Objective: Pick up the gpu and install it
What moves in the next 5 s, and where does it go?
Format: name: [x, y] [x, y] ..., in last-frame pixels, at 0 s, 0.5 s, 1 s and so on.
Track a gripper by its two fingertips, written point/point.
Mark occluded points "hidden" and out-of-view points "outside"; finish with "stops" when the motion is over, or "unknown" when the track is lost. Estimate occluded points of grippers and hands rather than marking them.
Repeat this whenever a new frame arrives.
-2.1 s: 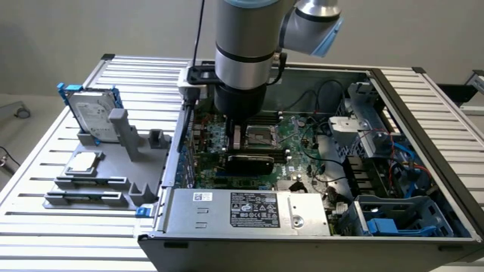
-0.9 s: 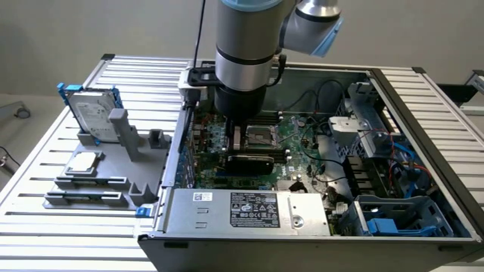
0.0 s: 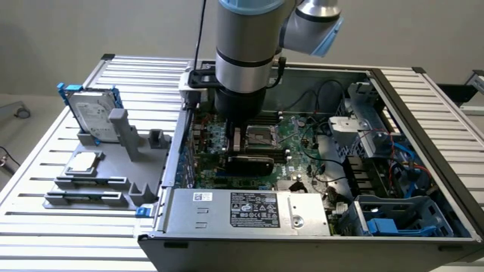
gripper: [233, 152]/[233, 152] [233, 153]/[233, 153] [233, 153]/[233, 153] [233, 149]/[233, 149] [231, 148]/[231, 148] [223, 147]/[223, 148] [217, 147]/[217, 147] [213, 146]/[213, 146] [210, 145]/[210, 145] [207, 145]/[207, 145] [205, 145]/[205, 145]

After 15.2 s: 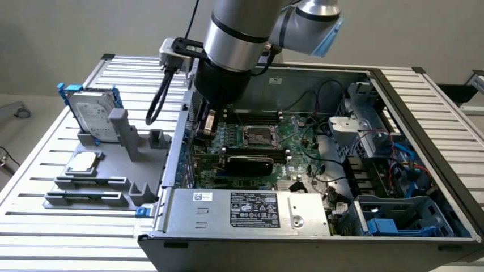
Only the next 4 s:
gripper: [199, 143]/[199, 143] [203, 144]/[203, 144] [208, 145]/[208, 145] [215, 146]/[215, 146] [222, 146]/[222, 146] [227, 146]/[227, 147] stops

